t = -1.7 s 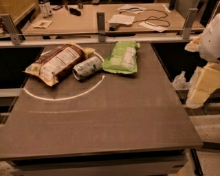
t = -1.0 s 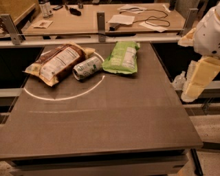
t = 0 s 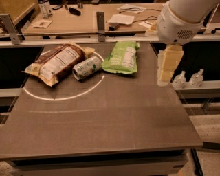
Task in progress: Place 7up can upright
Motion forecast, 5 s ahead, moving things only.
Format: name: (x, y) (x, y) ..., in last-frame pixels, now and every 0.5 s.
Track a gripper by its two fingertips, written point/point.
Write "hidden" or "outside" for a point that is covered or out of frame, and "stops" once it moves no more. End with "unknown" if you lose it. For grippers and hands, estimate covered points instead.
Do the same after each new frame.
robot gripper with yellow fingers: (162, 84)/(146, 34) (149, 82)/(130, 33) (136, 79)/(114, 31) (126, 76)/(104, 30) (125, 73)/(103, 30) (124, 70)/(102, 30) (121, 68)/(99, 31) (116, 68)/(94, 33) (109, 68)/(88, 36) (105, 69)/(85, 39) (102, 70)/(83, 41)

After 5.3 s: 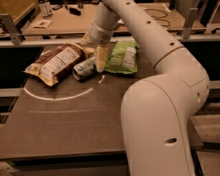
silver-green 7up can: (88, 68) (88, 68) (88, 68) (88, 68) (88, 68) (88, 68) (90, 72) (90, 73) (93, 71) (98, 68) (104, 66)
robot gripper with yellow fingers: (100, 71)/(81, 43) (102, 72)/(81, 45) (103, 75)/(81, 47) (103, 77)/(79, 51) (101, 79)/(78, 55) (100, 81)/(77, 59) (93, 80)/(81, 68) (93, 81)/(81, 69) (95, 79)/(84, 67) (98, 77)/(90, 62) (101, 75)/(97, 57)

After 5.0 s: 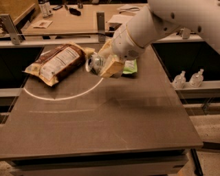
silver-green 7up can: (104, 66) (102, 65) (100, 64) (99, 65) (102, 69) (104, 73) (107, 78) (108, 81) (109, 82) stops
robot gripper with yellow fingers: (101, 75)/(97, 57) (99, 74)/(97, 56) (96, 72)/(97, 54) (95, 73)/(98, 55) (97, 76)/(100, 60) (99, 79)/(102, 64) (101, 83)/(104, 69) (103, 85)/(106, 72) (103, 87)/(107, 74) (103, 87)/(107, 74) (107, 91)/(112, 70)

